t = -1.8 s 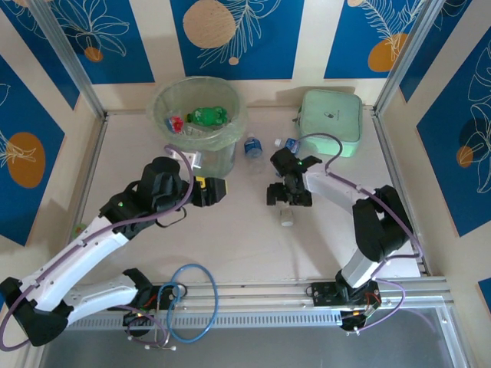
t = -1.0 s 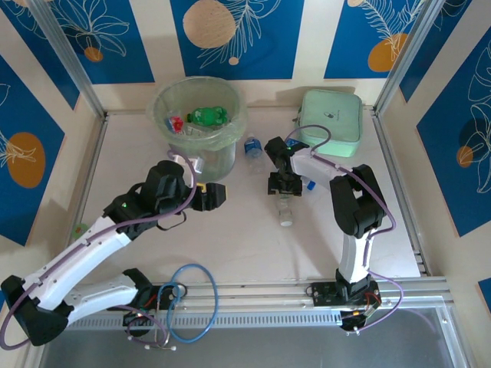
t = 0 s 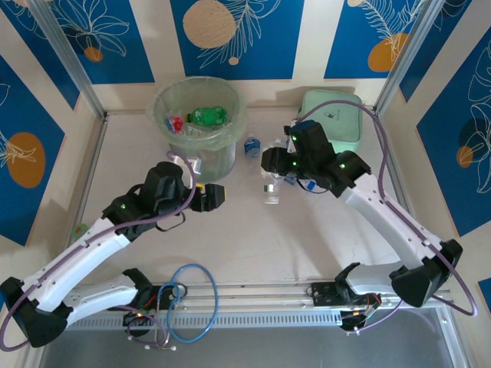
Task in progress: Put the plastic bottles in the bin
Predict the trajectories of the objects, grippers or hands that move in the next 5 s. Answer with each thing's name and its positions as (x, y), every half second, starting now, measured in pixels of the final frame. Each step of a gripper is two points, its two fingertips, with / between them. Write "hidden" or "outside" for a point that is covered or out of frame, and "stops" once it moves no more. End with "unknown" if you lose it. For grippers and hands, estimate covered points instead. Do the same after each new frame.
clear bottle with green label: (272, 170) (251, 139) (253, 127) (244, 112) (223, 102) (213, 117) (204, 129) stops
robot's left gripper: (204, 187)/(224, 190) (197, 188)/(217, 190) (190, 189)/(211, 192) (194, 192)/(214, 195) (195, 194)/(215, 197) (194, 193)/(215, 198) (194, 192)/(215, 198) (197, 187)/(217, 193) (204, 187)/(223, 193) stops
robot's right gripper: (266, 160)/(280, 162) (259, 147)/(273, 146) (243, 120)/(257, 120) (241, 104)/(254, 106) (214, 76)/(227, 80) (204, 81)/(221, 87) (201, 82)/(221, 87) (256, 101)/(280, 106) (304, 143)/(326, 154) (304, 152)/(325, 160) (303, 160)/(323, 167)

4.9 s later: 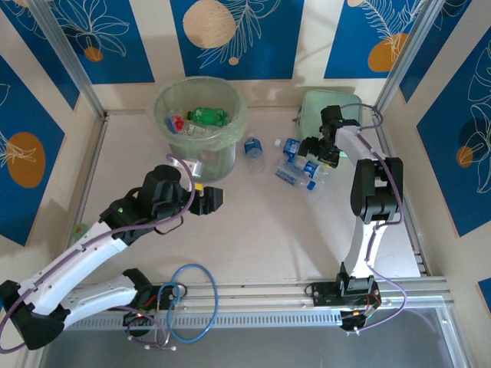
blue-capped bottle with blue band label: (308, 167) (306, 180) (305, 183) (300, 179) (277, 188) (254, 201) (246, 205) (245, 204) (243, 201) (227, 153) (201, 103)
blue-capped bottle with lengthwise lettering: (294, 175) (283, 183) (279, 187) (278, 187) (278, 187) hidden hidden hidden (278, 187) stops
robot's left gripper: (203, 187)/(222, 192) (203, 188)/(222, 192) (204, 188)/(223, 193) (205, 188)/(225, 192) (217, 177)/(235, 176) (230, 173)/(244, 170) (233, 178)/(243, 175) (237, 177)/(243, 175) (239, 177)/(243, 176) (215, 131)/(218, 129) (168, 72)/(170, 67)
robot's right gripper: (304, 157)/(325, 164) (297, 174)/(317, 180) (297, 189)/(314, 193) (299, 186)/(313, 190) (266, 193)/(278, 189) (246, 212)/(257, 205) (239, 214)/(250, 206) (238, 214)/(249, 207) (236, 216)/(253, 205) (275, 200)/(300, 194) (280, 203)/(305, 201)

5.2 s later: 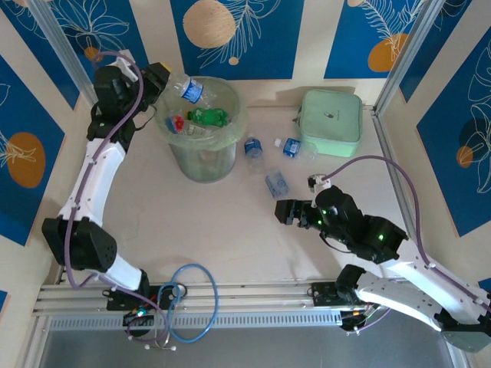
blue-capped bottle with blue band label: (190, 90) (190, 96) (188, 117) (187, 128) stops
robot's left gripper: (164, 73)/(167, 68) (165, 81)/(169, 77) (161, 84)/(171, 73) (153, 82)/(164, 72) (191, 164)/(199, 162) (199, 192)/(209, 191) (199, 196)/(209, 195) (199, 198)/(209, 197) (204, 196)/(216, 196) (253, 205)/(262, 212) (263, 203)/(271, 210)
robot's right gripper: (279, 203)/(304, 202) (278, 204)/(303, 203) (280, 203)/(304, 203) (287, 199)/(313, 204) (283, 194)/(308, 201) (270, 183)/(293, 184) (270, 187)/(291, 187) (273, 185)/(287, 185) (275, 184)/(288, 186) (269, 175)/(279, 178) (270, 173)/(279, 178)

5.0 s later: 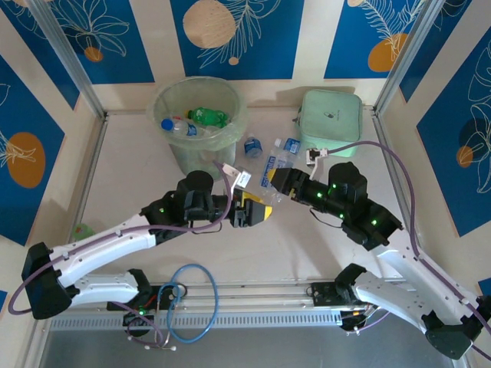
blue-capped bottle with lengthwise lettering: (275, 180) (277, 179) (279, 176) (231, 108) (211, 99) (202, 108) (203, 114) stops
robot's left gripper: (263, 203)/(271, 210) (269, 208)/(276, 214) (271, 209)/(275, 213) (234, 148)/(241, 149) (215, 105)/(223, 102) (206, 112)/(216, 107) (199, 107)/(215, 100) (178, 151)/(192, 152) (185, 187)/(197, 185) stops
robot's right gripper: (270, 173)/(279, 177) (272, 174)/(280, 178) (272, 172)/(283, 178) (308, 166)/(328, 182) (307, 178)/(328, 194) (312, 178)/(333, 195) (301, 172)/(323, 187) (265, 157)/(288, 165) (253, 158)/(275, 164) (246, 158)/(266, 161) (255, 165)/(270, 167)

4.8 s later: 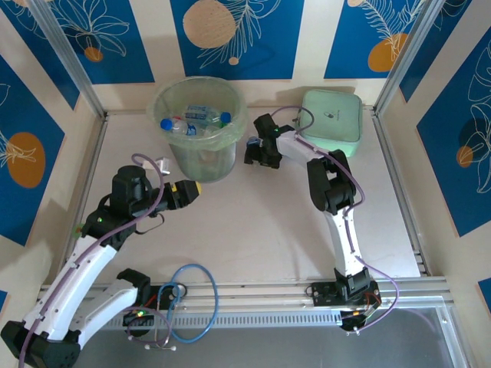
white-capped bottle with blue label: (255, 153) (265, 166) (270, 178) (259, 186) (248, 194) (239, 200) (224, 152) (205, 100) (193, 90) (196, 97) (195, 99)
robot's left gripper: (188, 189)/(200, 186) (188, 183)/(201, 180) (200, 166)/(211, 163) (225, 167)/(235, 164) (228, 171)/(236, 169) (232, 172)/(236, 171) (221, 146)/(225, 144) (167, 79)/(170, 73) (165, 79)/(167, 73) (162, 86)/(170, 72) (154, 73)/(161, 66)
robot's right gripper: (251, 163)/(269, 166) (265, 173)/(279, 175) (263, 200)/(277, 198) (244, 220)/(257, 213) (238, 219)/(250, 212) (237, 218)/(250, 211) (246, 210)/(270, 199) (262, 207)/(287, 200) (264, 208)/(288, 202) (266, 202)/(290, 199) (282, 184)/(309, 189)

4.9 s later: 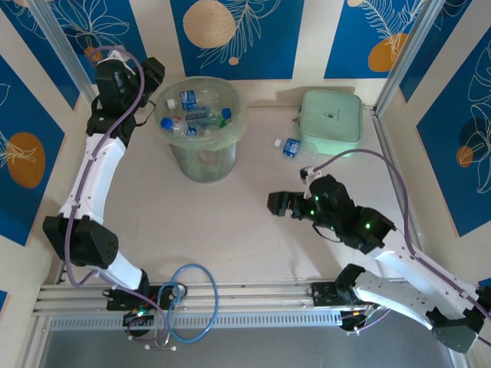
white-capped bottle with blue label: (297, 149) (297, 149) (297, 149) (295, 150) (292, 153) (290, 154) (290, 155) (280, 168) (259, 188) (240, 196) (235, 197)
robot's left gripper: (151, 72)/(158, 64) (182, 116)/(191, 114) (196, 175)/(206, 174) (195, 181)/(205, 180) (195, 180)/(206, 179) (196, 179)/(207, 177) (196, 179)/(208, 177) (196, 169)/(211, 167) (215, 164)/(226, 159) (222, 168)/(230, 163) (225, 171)/(229, 169)
robot's right gripper: (272, 196)/(298, 196) (293, 157)/(319, 165) (286, 143)/(311, 146) (285, 142)/(310, 143) (283, 154)/(307, 154) (280, 157)/(303, 156) (281, 162)/(297, 161) (281, 173)/(297, 172) (253, 207)/(268, 200) (233, 217)/(246, 207) (231, 218)/(244, 208)

